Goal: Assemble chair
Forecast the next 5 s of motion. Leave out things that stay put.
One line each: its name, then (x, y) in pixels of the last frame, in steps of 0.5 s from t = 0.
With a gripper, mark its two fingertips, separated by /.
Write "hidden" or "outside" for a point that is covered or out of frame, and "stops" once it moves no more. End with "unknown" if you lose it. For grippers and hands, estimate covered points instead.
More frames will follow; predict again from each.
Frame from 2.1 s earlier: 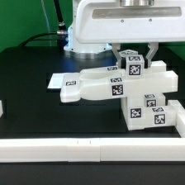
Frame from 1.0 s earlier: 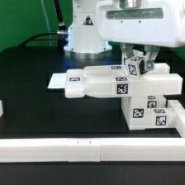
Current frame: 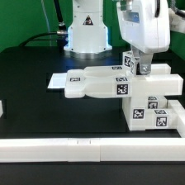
gripper: (140, 68)/(144, 71) (131, 66)/(153, 72) (126, 67)/(160, 70) (125, 69)/(161, 70) (120, 71)/(155, 70) (130, 71)/(145, 70) (134, 70)/(149, 71) (135, 70)/(148, 72) (138, 70)/(145, 73) (141, 71)/(142, 74) (141, 71)/(141, 74)

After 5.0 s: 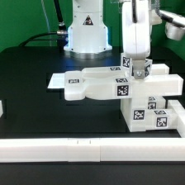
gripper: (141, 71)/(141, 74) (133, 69)/(150, 76) (126, 70)/(156, 75) (122, 70)/(160, 71) (125, 72)/(161, 69) (124, 74)/(155, 69) (133, 73)/(145, 71) (131, 73)/(145, 72) (134, 72)/(149, 73) (135, 71)/(148, 74) (137, 71)/(147, 74)

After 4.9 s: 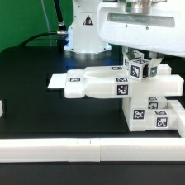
gripper: (136, 71)/(148, 74) (139, 71)/(145, 75) (142, 71)/(142, 75) (139, 68)/(148, 77) (132, 69)/(154, 77) (125, 69)/(159, 74) (122, 70)/(159, 72) (132, 71)/(148, 72) (133, 71)/(148, 73) (138, 72)/(148, 76) (141, 72)/(145, 77)

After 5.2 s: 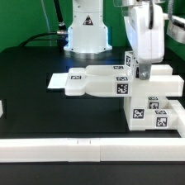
gripper: (142, 72)/(144, 77) (141, 71)/(144, 79) (131, 71)/(151, 79) (123, 72)/(155, 77) (120, 72)/(156, 75) (130, 73)/(145, 74) (132, 73)/(146, 75) (136, 73)/(145, 76) (139, 73)/(143, 77) (142, 73)/(139, 77) (143, 74)/(139, 78)

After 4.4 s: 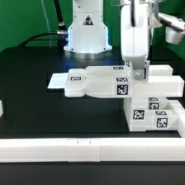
gripper: (141, 73)/(140, 77) (143, 74)/(138, 77) (144, 70)/(143, 80) (138, 72)/(150, 79) (126, 72)/(157, 78) (121, 73)/(158, 75) (131, 74)/(147, 75) (132, 73)/(145, 76) (133, 73)/(141, 77) (137, 73)/(138, 77) (136, 73)/(132, 77)

